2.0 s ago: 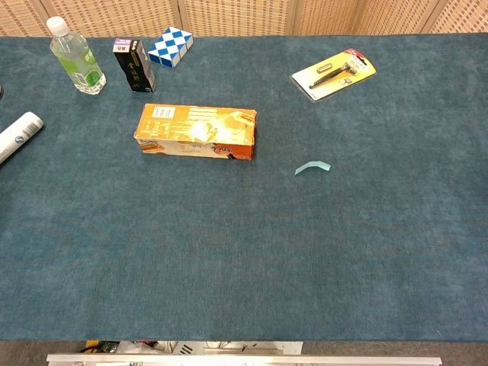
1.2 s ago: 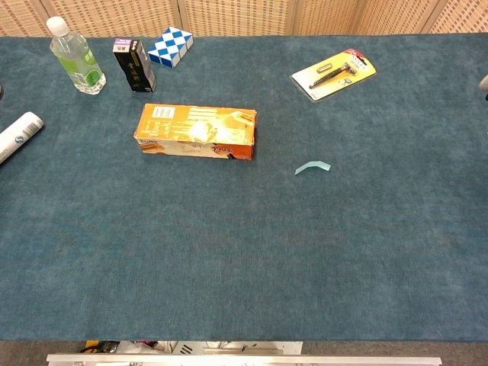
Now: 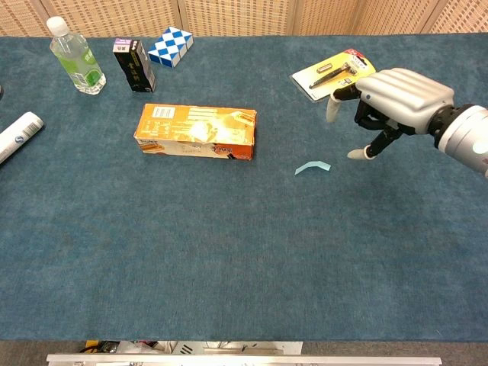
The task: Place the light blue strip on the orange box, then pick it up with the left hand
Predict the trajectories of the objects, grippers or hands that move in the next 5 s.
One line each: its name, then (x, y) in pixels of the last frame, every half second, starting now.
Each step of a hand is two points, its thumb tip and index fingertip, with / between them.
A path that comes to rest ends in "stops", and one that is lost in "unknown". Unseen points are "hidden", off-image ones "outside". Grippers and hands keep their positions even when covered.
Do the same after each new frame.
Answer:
light blue strip: (313, 165) (313, 165) (313, 165) (313, 165) (313, 165) (310, 166) (292, 152) (256, 134) (228, 124) (207, 119) (200, 115)
right robot hand: (348, 156)/(330, 121) (322, 159)/(312, 140) (312, 169)/(304, 155) (309, 169)/(304, 159) (307, 170)/(306, 165) (303, 169)/(304, 165) (287, 153)/(287, 149) (249, 132)/(250, 128) (221, 121)/(222, 118) (201, 115)/(203, 112) (194, 111)/(195, 107)

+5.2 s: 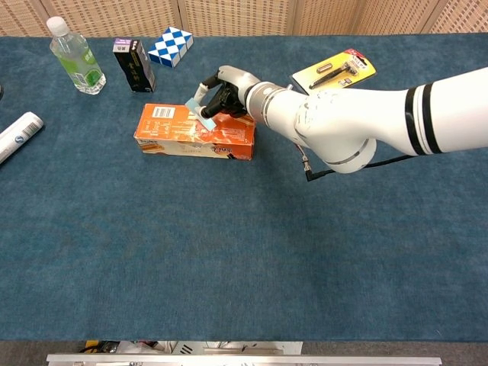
right robot hand: (195, 110)/(194, 105) (197, 116)/(196, 95) (211, 112)/(214, 63) (270, 96)/(273, 28) (375, 87)/(373, 20) (444, 79)/(443, 14) (472, 71)/(471, 10) (467, 70)/(467, 10) (466, 69)/(464, 14) (469, 68)/(465, 16) (480, 68)/(478, 16)
left robot hand: outside outside outside outside outside (13, 117)/(48, 69) (56, 123)/(96, 83) (122, 128)/(167, 99) (149, 132)/(192, 108) (166, 137)/(205, 117) (168, 143)/(206, 124)

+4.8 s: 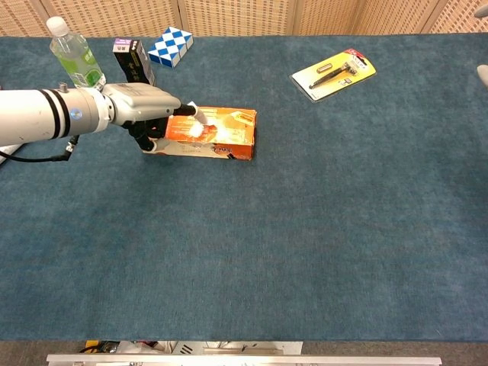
right robot hand: (478, 68)/(474, 15) (484, 68)/(486, 17) outside outside outside outside outside outside outside outside outside
left robot hand: (168, 142)/(206, 123) (169, 145)/(207, 127) (174, 145)/(212, 127) (178, 146)/(214, 129) (180, 143)/(216, 126) (180, 145)/(216, 128) stops

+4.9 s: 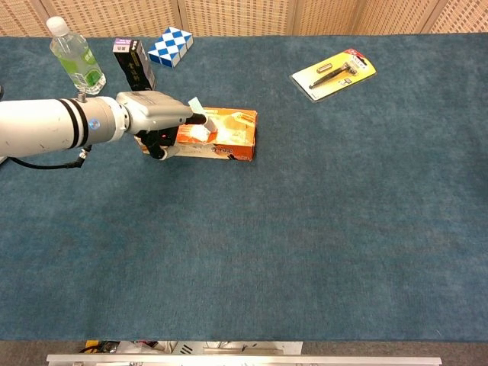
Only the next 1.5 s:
left robot hand: (179, 149)/(215, 131) (175, 144)/(211, 127) (150, 124)/(188, 95) (37, 104)/(54, 47)

